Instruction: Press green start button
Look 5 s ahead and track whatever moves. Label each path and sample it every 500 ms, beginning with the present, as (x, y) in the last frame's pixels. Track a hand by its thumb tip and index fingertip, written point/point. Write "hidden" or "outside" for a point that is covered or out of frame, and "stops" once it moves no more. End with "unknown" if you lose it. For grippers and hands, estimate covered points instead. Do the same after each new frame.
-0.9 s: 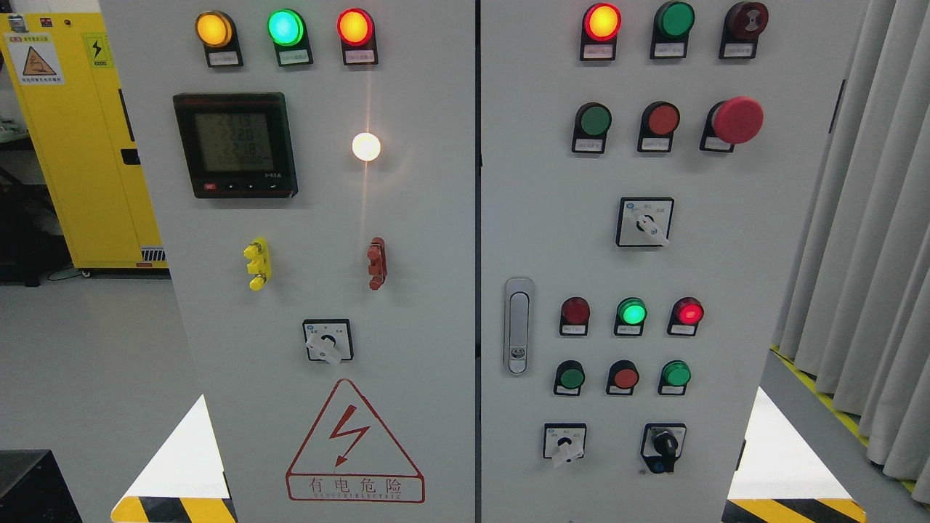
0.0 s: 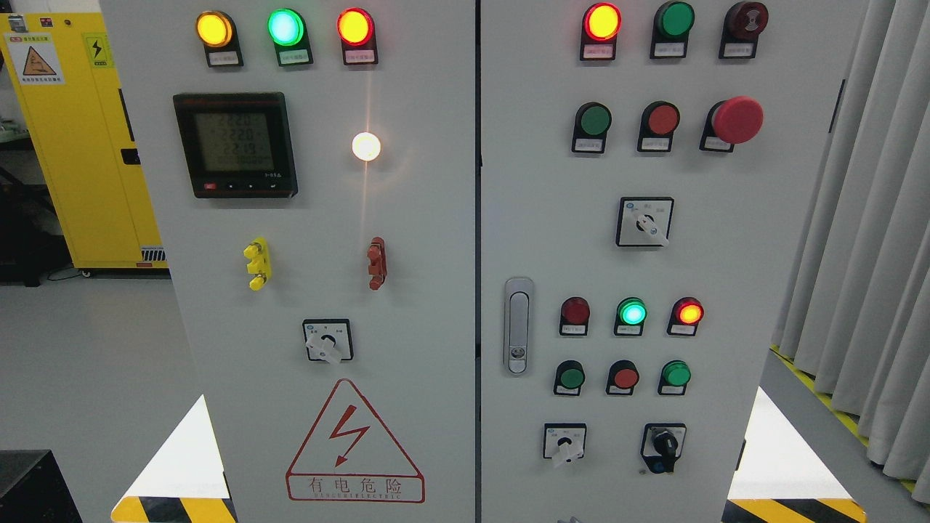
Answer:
robot hand: outside outside (574, 497)/(586, 414) (589, 465)/(590, 391) (582, 454)/(577, 385) (577, 452)/(570, 383) (577, 447)/(570, 382) (578, 445)/(570, 382) stops

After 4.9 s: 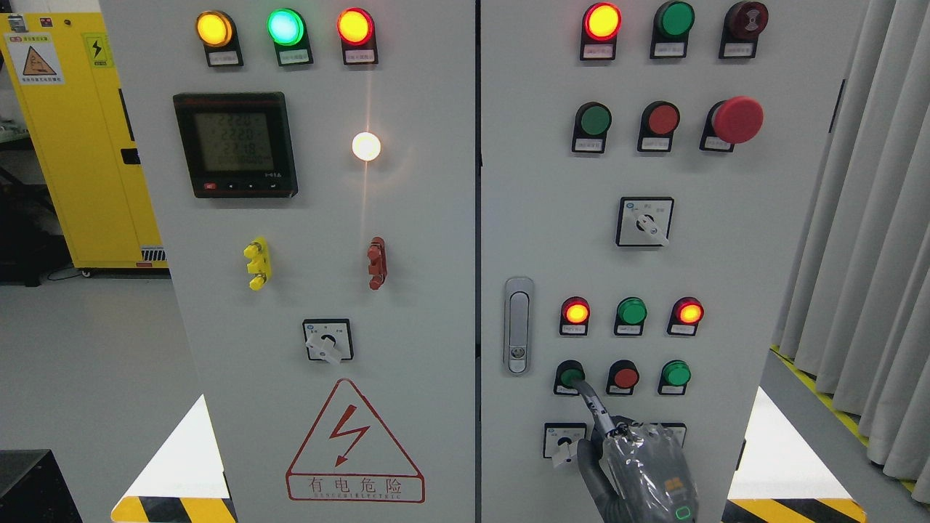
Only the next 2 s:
robot hand: (583, 442)/(575, 381) (589, 445)/(582, 381) (604, 437)/(600, 384) (586, 482)/(604, 407) (578, 495)/(600, 405)

